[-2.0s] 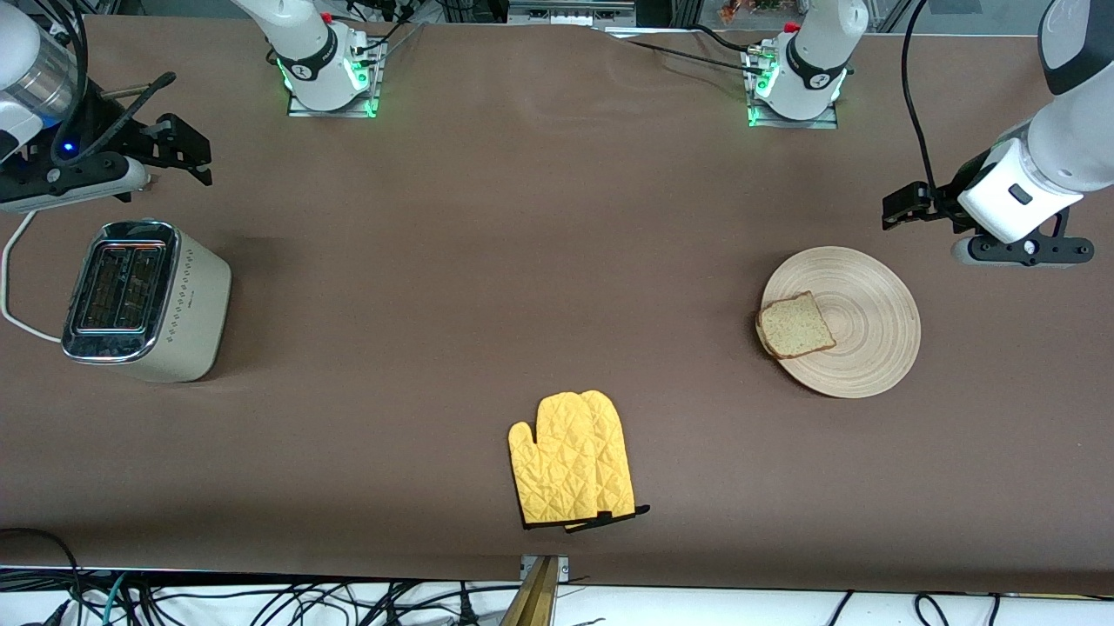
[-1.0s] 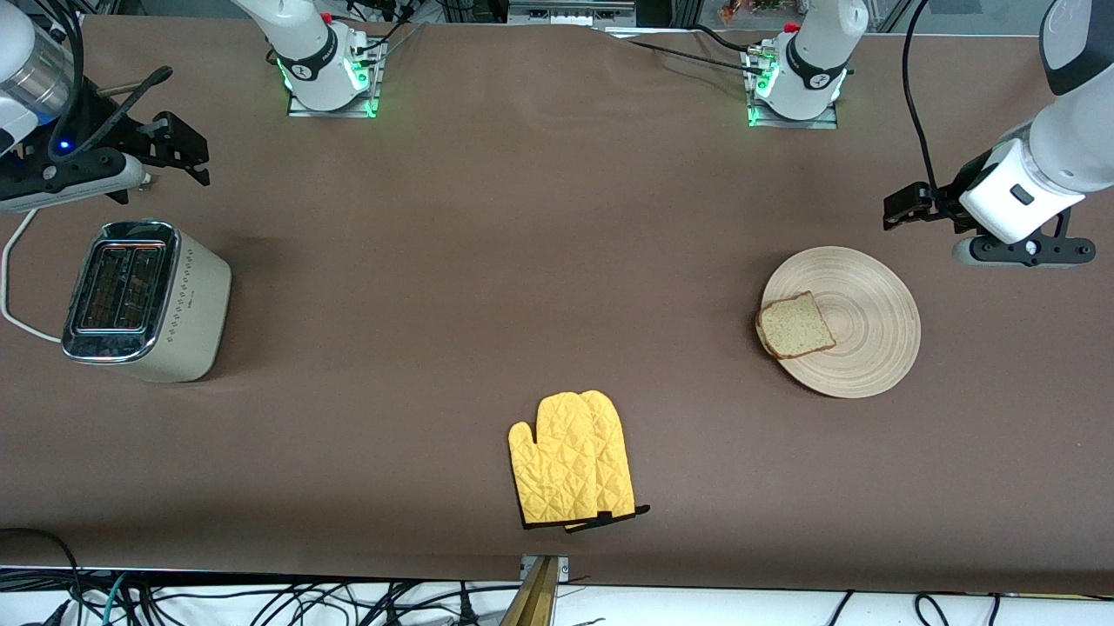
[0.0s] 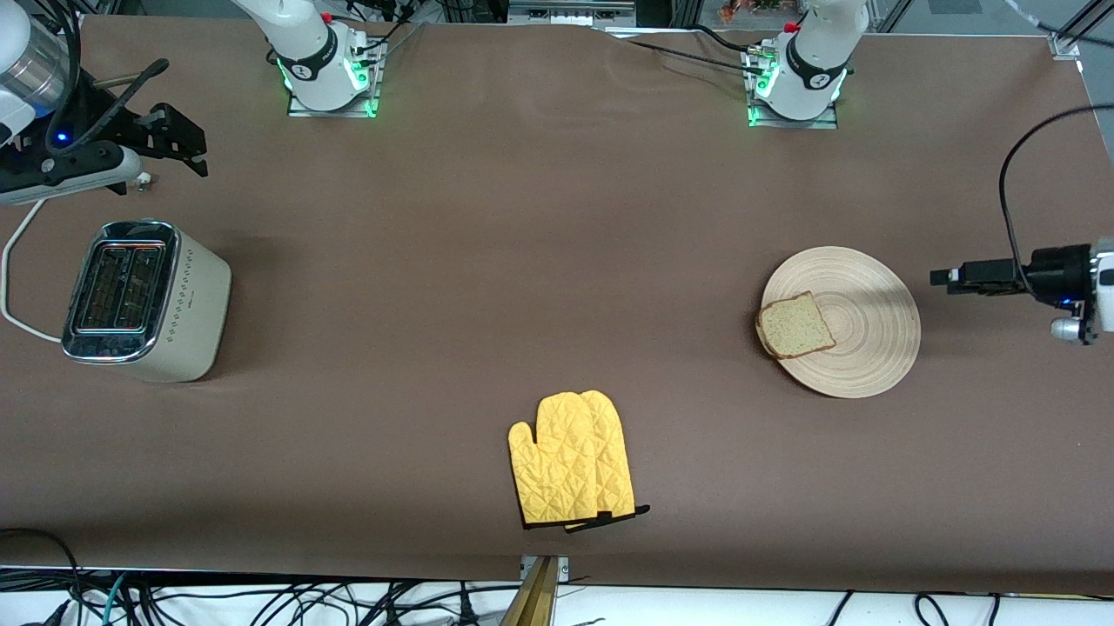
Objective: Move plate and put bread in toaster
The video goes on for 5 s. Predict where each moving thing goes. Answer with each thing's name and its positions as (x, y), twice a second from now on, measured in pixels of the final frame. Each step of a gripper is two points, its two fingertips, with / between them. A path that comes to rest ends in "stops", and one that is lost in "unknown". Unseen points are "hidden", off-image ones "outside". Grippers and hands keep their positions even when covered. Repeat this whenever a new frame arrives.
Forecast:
round wooden plate: (841, 322) (841, 322) (841, 322) (841, 322) (839, 322) (816, 323) (751, 326) (685, 329) (611, 326) (571, 311) (566, 313)
slice of bread: (796, 325) (796, 325) (796, 325) (796, 325) (793, 326) (769, 327) (701, 327) (634, 327) (563, 327) (522, 313) (519, 311)
robot's left gripper: (931, 279)/(946, 287) (913, 302)/(914, 312) (930, 312)/(937, 326) (906, 317)/(911, 327) (900, 321)/(901, 323) (892, 319)/(892, 320) (838, 324)/(838, 326) (755, 340)/(756, 341) (674, 334)/(676, 335) (633, 318)/(635, 319) (637, 318)/(651, 325)
robot's right gripper: (126, 188)/(200, 171) (127, 188)/(201, 171) (129, 188)/(202, 171) (138, 191)/(209, 174) (144, 195)/(214, 178) (139, 196)/(209, 180) (140, 197)/(209, 181) (141, 202)/(210, 187) (133, 206)/(202, 192) (145, 217)/(212, 202) (202, 239)/(259, 222)

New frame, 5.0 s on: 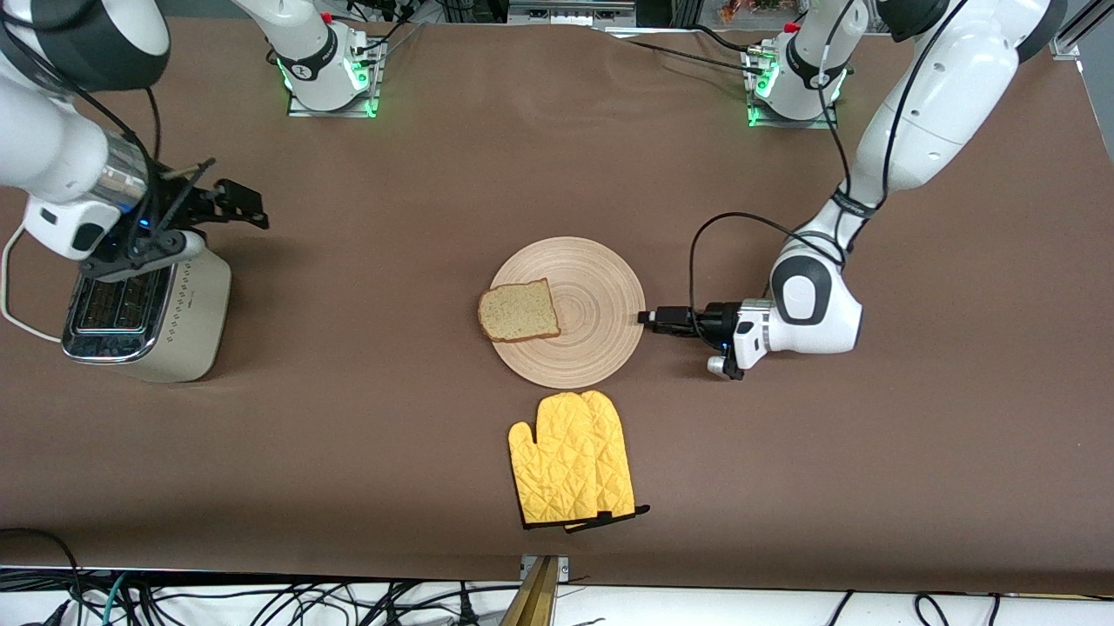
round wooden plate: (566, 313) (566, 313) (566, 313) (566, 313) (566, 313) (562, 316) (560, 320) (559, 322) (557, 325) (551, 329) (544, 333)
slice of bread: (519, 311) (519, 311) (519, 311) (519, 311) (518, 311) (512, 308) (508, 312) (507, 314) (507, 316) (500, 321) (494, 326)
robot's left gripper: (638, 318)/(652, 325) (740, 303)/(764, 326) (832, 303)/(873, 333) (854, 302)/(916, 319) (863, 268)/(934, 275) (877, 262)/(950, 268) (868, 254)/(938, 261) (885, 246)/(953, 250) (876, 234)/(944, 239) stops
robot's right gripper: (204, 240)/(261, 223) (343, 294)/(389, 279) (461, 322)/(501, 312) (470, 333)/(507, 327) (485, 327)/(502, 324) (482, 322)/(491, 320) (478, 324)/(484, 323) (478, 329)/(485, 328) (477, 332)/(490, 329) (477, 334)/(482, 333) (465, 341)/(470, 340)

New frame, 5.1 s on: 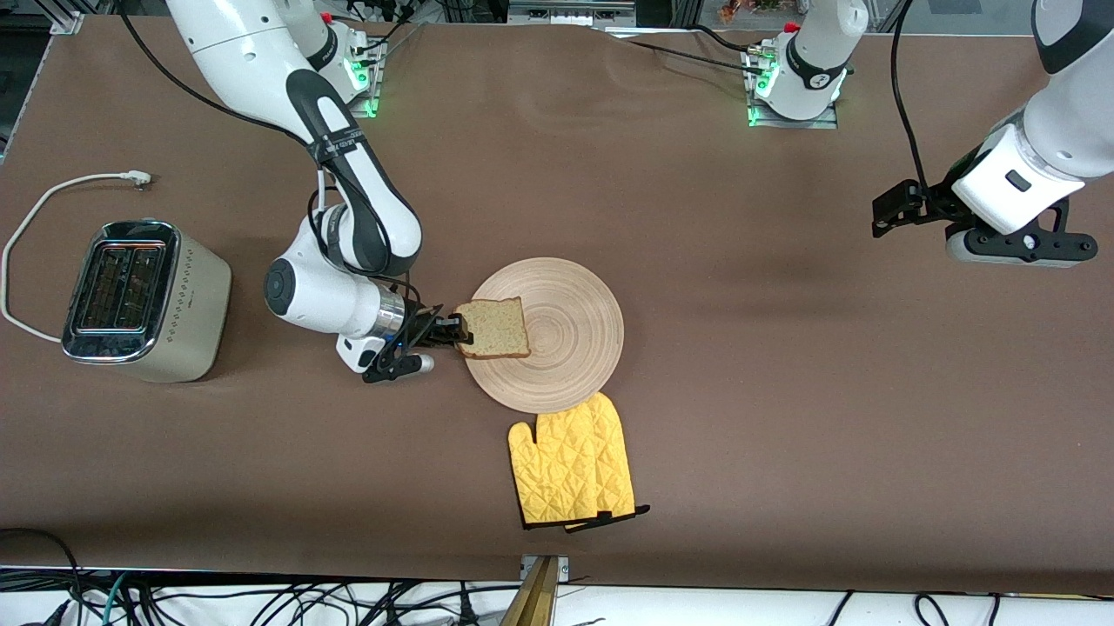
slice of bread: (493, 327) (498, 327) (433, 326) (365, 325) (209, 294) (79, 276) (57, 276) (78, 283) (88, 282) (100, 285) (116, 291)
robot's right gripper: (462, 342)/(471, 340) (457, 342)/(470, 338) (451, 345)/(454, 344) (328, 340)/(331, 339) (148, 309)/(151, 308) (12, 282)/(16, 281) (1, 284)/(5, 284) (28, 294)/(32, 293) (44, 289)/(48, 289) (51, 294)/(55, 294) (58, 307)/(79, 307)

